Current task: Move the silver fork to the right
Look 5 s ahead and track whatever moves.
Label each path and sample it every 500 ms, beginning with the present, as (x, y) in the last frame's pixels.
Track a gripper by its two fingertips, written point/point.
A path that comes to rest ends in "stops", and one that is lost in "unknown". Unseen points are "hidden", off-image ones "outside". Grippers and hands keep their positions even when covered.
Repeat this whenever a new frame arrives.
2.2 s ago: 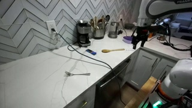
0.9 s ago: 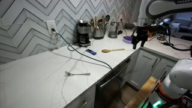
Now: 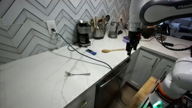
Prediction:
gripper: (135, 50)/(129, 55) (118, 57)/(115, 65) (105, 59)/(105, 67) (105, 58)/(105, 67) (100, 61)/(100, 70) (89, 65)/(88, 74) (79, 65)/(78, 74) (73, 67)/(71, 75) (70, 68)/(68, 77) (70, 69)/(68, 76) (68, 71)/(67, 76)

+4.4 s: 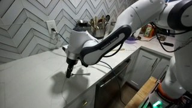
silver fork: (77, 74) (77, 74) (77, 74) (77, 74) (78, 74) (76, 53) (73, 33) (80, 25) (87, 17) (90, 14) (94, 15)
gripper: (70, 68)/(68, 77) (68, 71)/(67, 75) (69, 72)/(67, 76) (70, 72)/(69, 75) (71, 72)/(70, 75) (63, 56)/(62, 59) (66, 26)/(64, 28) (82, 8)/(79, 10) (86, 7)/(84, 9) (86, 7)/(84, 9) (89, 7)/(86, 8)

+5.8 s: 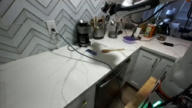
silver fork: (109, 17) (117, 22) (120, 24) (121, 24) (122, 28) (123, 33) (123, 37) (122, 40) (122, 42) stops
gripper: (106, 10)/(104, 12) (116, 19)/(113, 20) (121, 20)/(119, 21) (120, 19)/(118, 20) (121, 24)/(119, 25) (123, 33)/(121, 33) (123, 36)/(121, 37) (121, 38)/(120, 39) (121, 41)/(119, 41) (121, 42)/(118, 42) (122, 39)/(116, 39)

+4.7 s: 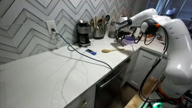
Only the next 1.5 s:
gripper: (121, 41)/(118, 42) (123, 37)/(117, 38) (127, 30)/(120, 32) (127, 29)/(121, 31)

